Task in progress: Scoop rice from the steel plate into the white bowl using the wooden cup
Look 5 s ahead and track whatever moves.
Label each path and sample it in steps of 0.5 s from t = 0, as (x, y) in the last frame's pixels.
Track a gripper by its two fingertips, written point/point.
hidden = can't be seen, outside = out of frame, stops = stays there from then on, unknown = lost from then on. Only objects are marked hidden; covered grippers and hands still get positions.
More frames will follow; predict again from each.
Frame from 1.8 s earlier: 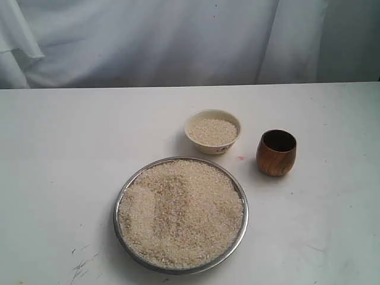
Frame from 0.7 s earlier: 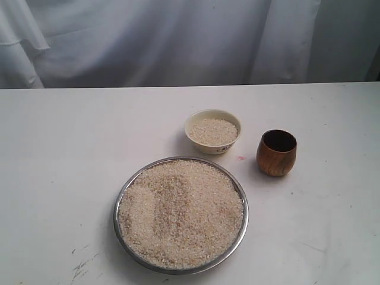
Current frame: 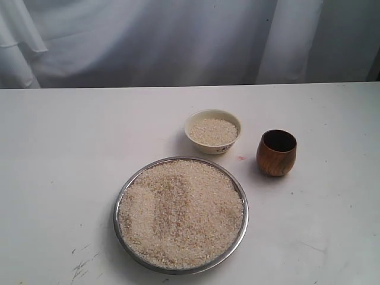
robot's right gripper: outside outside outside outside (366, 96)/(366, 96) (326, 145)/(326, 145) (301, 166)/(301, 166) (277, 182)/(298, 169) (278, 173)/(312, 157) (265, 164)/(298, 147) (265, 164)/(296, 147)

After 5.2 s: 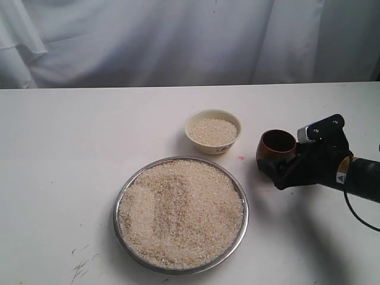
wooden cup: (276, 153) (276, 153) (277, 152) (278, 136) (266, 121) (235, 140) (212, 163) (219, 202) (214, 200) (209, 182) (232, 179)
robot's right gripper: (263, 164)/(295, 149) (260, 165)/(291, 151) (262, 162)/(290, 150) (262, 150)/(290, 140) (240, 135)/(268, 113) (209, 154)/(234, 118) (202, 175)/(215, 128) (211, 203)/(218, 152) (217, 197)/(202, 146) (222, 197)/(206, 151) (246, 198)/(227, 154)

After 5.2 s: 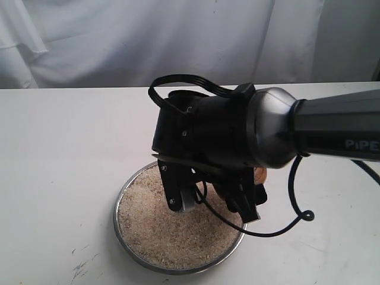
wooden cup: (241, 178) (242, 172) hidden hidden hidden hidden hidden (217, 178) (205, 183) (201, 186) (199, 189)
robot's right gripper: (253, 195)/(236, 150) (256, 186)/(237, 144) (255, 189)/(234, 149) (250, 191)/(230, 151) (249, 197)/(230, 156) (246, 183)/(226, 143) (243, 193)/(221, 155) (234, 201)/(211, 163) (219, 207)/(196, 169) (215, 212)/(191, 172) (212, 217)/(190, 176)

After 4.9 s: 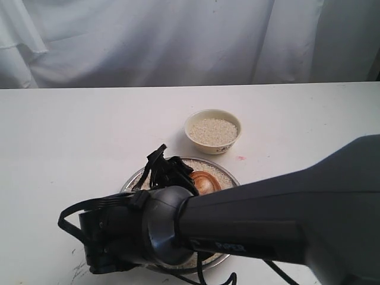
wooden cup: (199, 189) (197, 191) hidden hidden (213, 151) (234, 126) (233, 105) (230, 97) hidden (230, 89) (231, 89)
robot's right gripper: (212, 216)/(189, 176) (209, 221)/(193, 177) (198, 218)/(198, 172) (195, 204)/(199, 159) (210, 172)/(221, 128) (232, 145)/(243, 104) (227, 121)/(239, 82) (232, 117)/(238, 80) (233, 116)/(231, 79) (236, 105)/(228, 69) (242, 108)/(228, 75)

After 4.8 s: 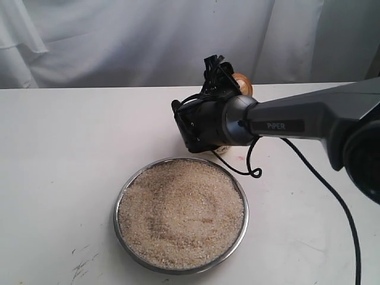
wooden cup: (233, 90) (229, 88) (230, 92) (231, 89) (232, 82) (233, 74) hidden (210, 175) (209, 183) (214, 180) (209, 185)
robot's right gripper: (241, 108)/(229, 74) (239, 104)/(221, 72) (241, 108)/(219, 79) (241, 108)/(217, 80) (236, 109)/(213, 81) (234, 110)/(215, 79) (237, 113)/(250, 71) (208, 185)/(215, 139) (207, 212)/(197, 165) (222, 204)/(210, 161) (215, 210)/(208, 165)

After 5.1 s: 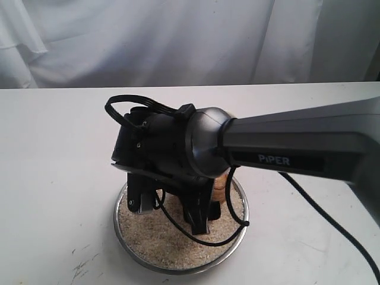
wooden cup: (208, 186) (205, 188) (206, 188) (208, 188) (209, 188) (209, 188) (207, 189) (205, 188) (198, 190) (191, 194) (186, 197)
robot's right gripper: (214, 209)/(208, 165) (209, 210)/(206, 165) (203, 209)/(205, 158) (190, 206)/(191, 155) (180, 179)/(186, 126) (196, 163)/(207, 122) (236, 164)/(238, 159) (236, 171)/(236, 171) (222, 172)/(222, 172) (200, 174)/(200, 174) (193, 175)/(193, 175)

